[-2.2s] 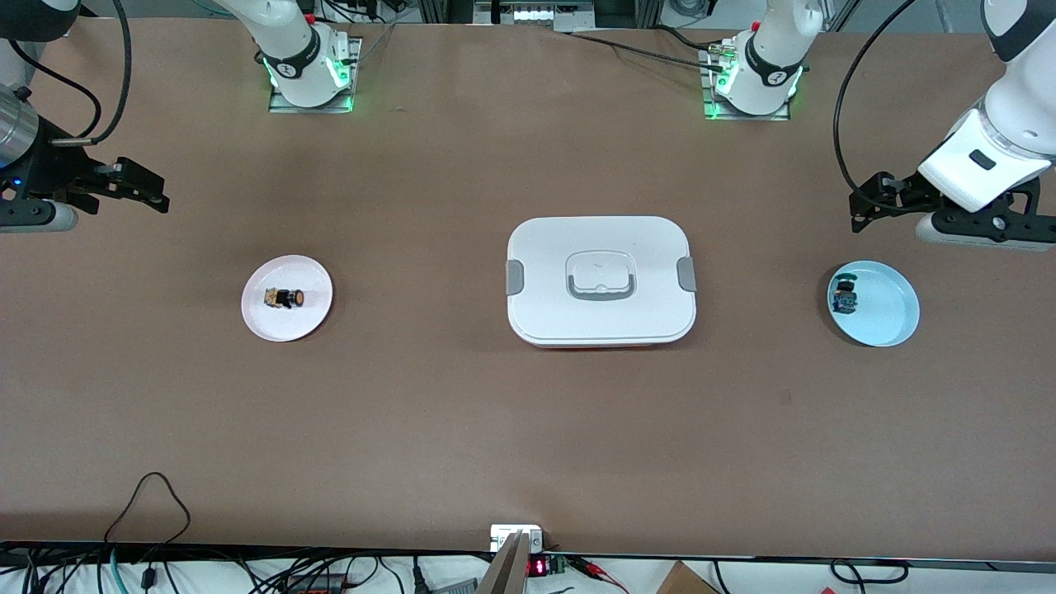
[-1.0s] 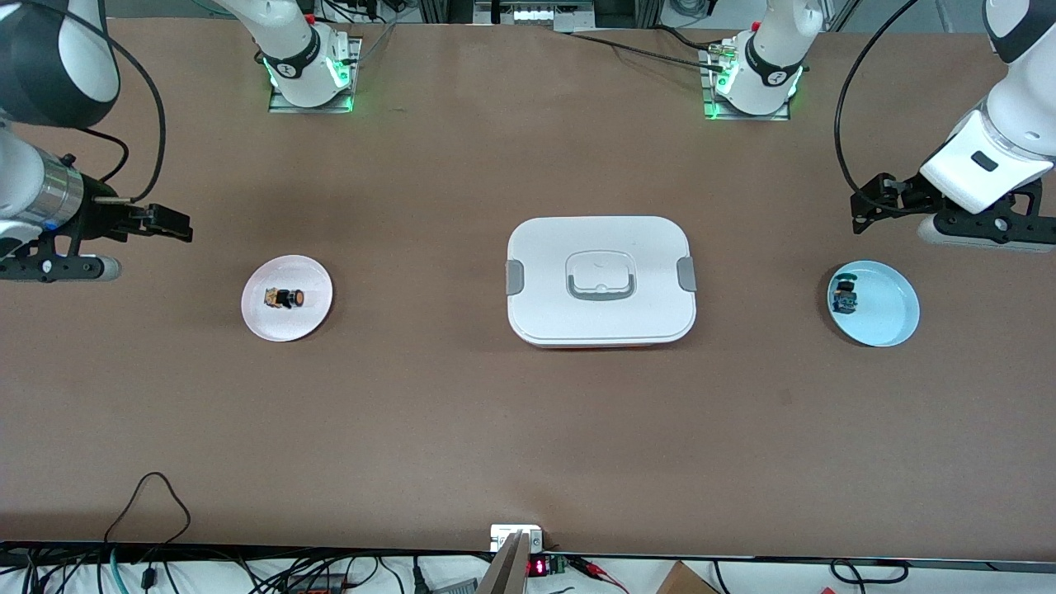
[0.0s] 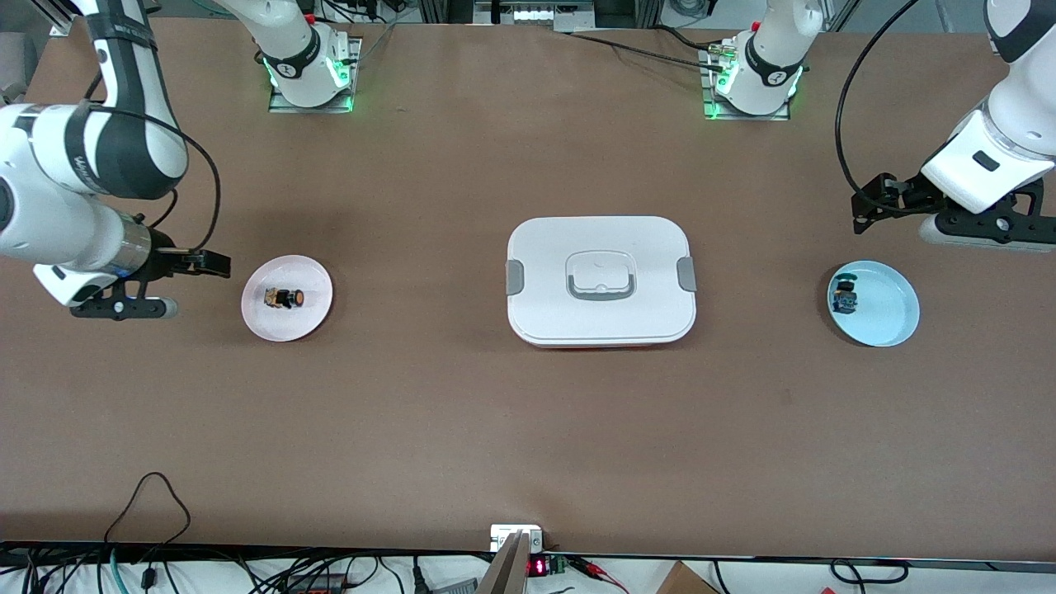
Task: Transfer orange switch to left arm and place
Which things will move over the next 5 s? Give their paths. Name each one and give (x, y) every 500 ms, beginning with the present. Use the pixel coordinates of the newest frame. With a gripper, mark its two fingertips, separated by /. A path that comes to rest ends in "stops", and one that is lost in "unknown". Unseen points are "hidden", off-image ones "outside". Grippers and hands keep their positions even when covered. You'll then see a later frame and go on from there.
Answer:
robot's right gripper: (174, 271)/(226, 272) (211, 274)/(257, 275) (230, 283)/(275, 283) (238, 290)/(281, 291) (244, 291)/(286, 292) (247, 292)/(289, 293) (250, 294)/(292, 294) (253, 295)/(295, 294) (262, 296)/(303, 294) stops

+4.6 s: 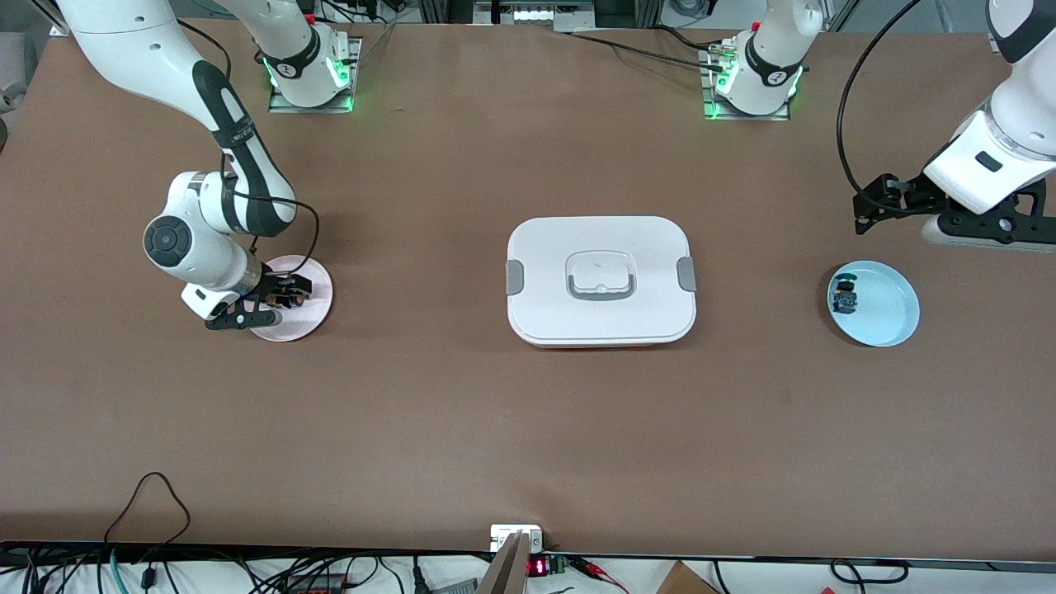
orange and black switch: (284, 299) (284, 299) (282, 297) (284, 290) (324, 281) (371, 261) (427, 233) (498, 186) (531, 173) (556, 163) (571, 159)
robot's left gripper: (859, 228)/(927, 234) (859, 228)/(927, 234) (859, 228)/(927, 234) (853, 227)/(916, 234) (831, 206)/(886, 214) (805, 195)/(850, 205) (788, 186)/(811, 194) (746, 202)/(753, 211) (723, 202)/(707, 216) (617, 179)/(613, 200) (597, 166)/(589, 185)
robot's right gripper: (263, 298)/(303, 295) (267, 300)/(298, 296) (262, 307)/(294, 300) (260, 304)/(294, 292) (301, 297)/(334, 278) (361, 276)/(386, 244) (427, 254)/(437, 210) (505, 211)/(505, 165) (537, 201)/(535, 155) (572, 185)/(569, 138) (580, 183)/(576, 136)

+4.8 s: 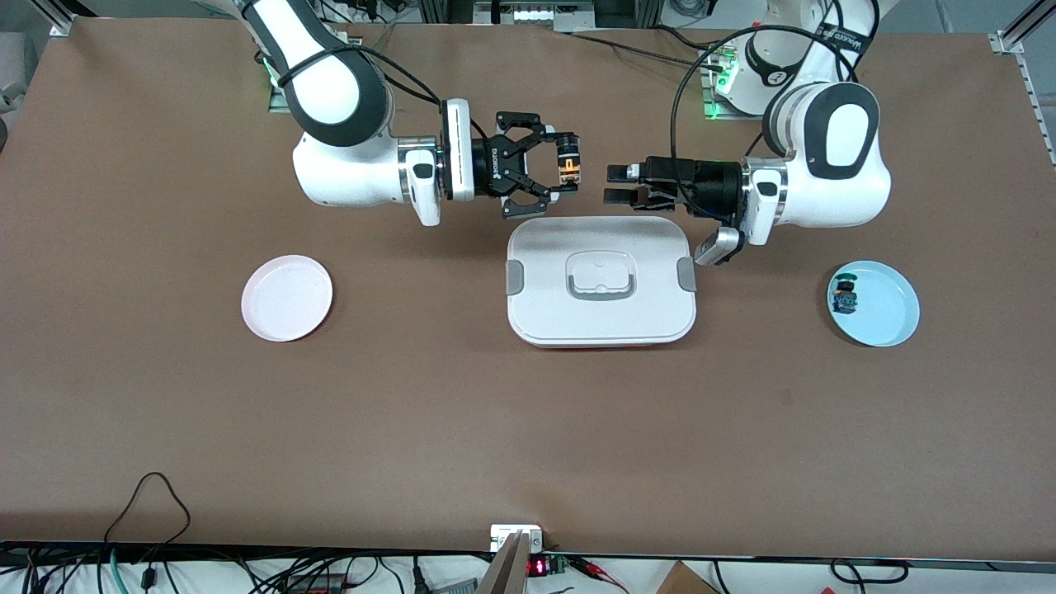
orange and black switch: (568, 160) (575, 157) (581, 155) (581, 155) (586, 157) (603, 165) (620, 173) (691, 190) (784, 210) hidden hidden
robot's left gripper: (610, 174)/(605, 195) (583, 156)/(577, 174) (582, 145)/(577, 160) (585, 153)/(581, 164) (582, 158)/(580, 164) (582, 158)/(580, 164) (601, 166)/(606, 175) (681, 182)/(695, 195) (771, 207)/(788, 221) (862, 246)/(876, 264) (894, 272)/(900, 292)
robot's right gripper: (576, 185)/(573, 139) (589, 176)/(584, 130) (588, 178)/(584, 131) (588, 179)/(584, 132) (588, 180)/(584, 133) (584, 189)/(579, 128) (562, 208)/(559, 145) (511, 227)/(505, 165) (469, 238)/(464, 179) (430, 237)/(435, 185) (373, 233)/(401, 203)

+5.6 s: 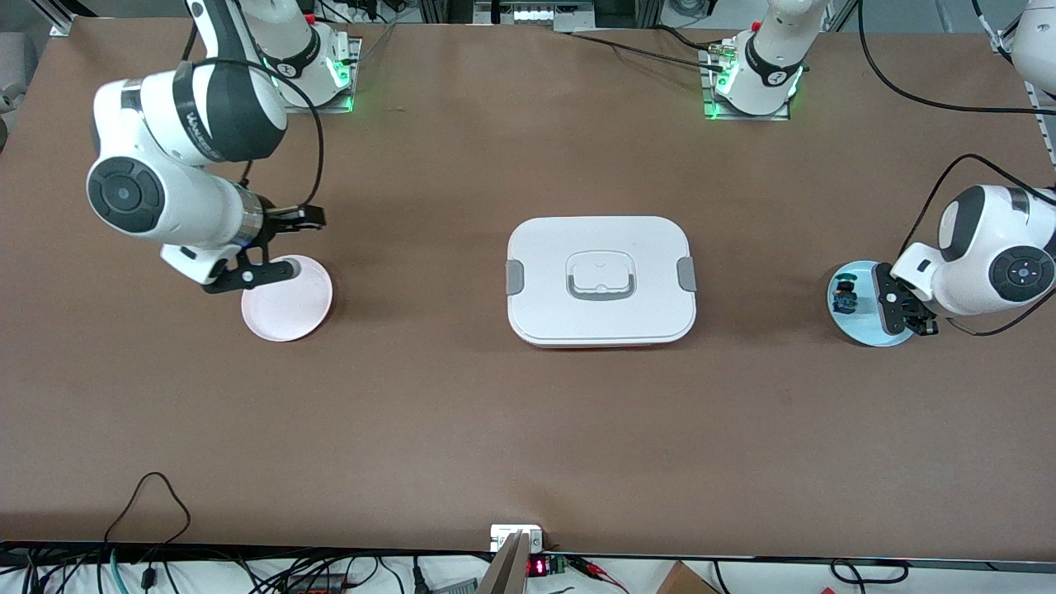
robot's left gripper: (894, 292)/(897, 311) (881, 297)/(885, 315) (879, 298)/(882, 316) (879, 300)/(882, 318) (883, 288)/(890, 331) (900, 269)/(918, 314) (871, 250)/(905, 287) (862, 239)/(916, 267) (873, 255)/(933, 272) (872, 251)/(936, 248) (881, 224)/(946, 229)
robot's right gripper: (262, 234)/(314, 224) (133, 241)/(195, 241) (113, 238)/(169, 243) (119, 228)/(177, 231) (111, 226)/(170, 229) (92, 229)/(155, 231) stops

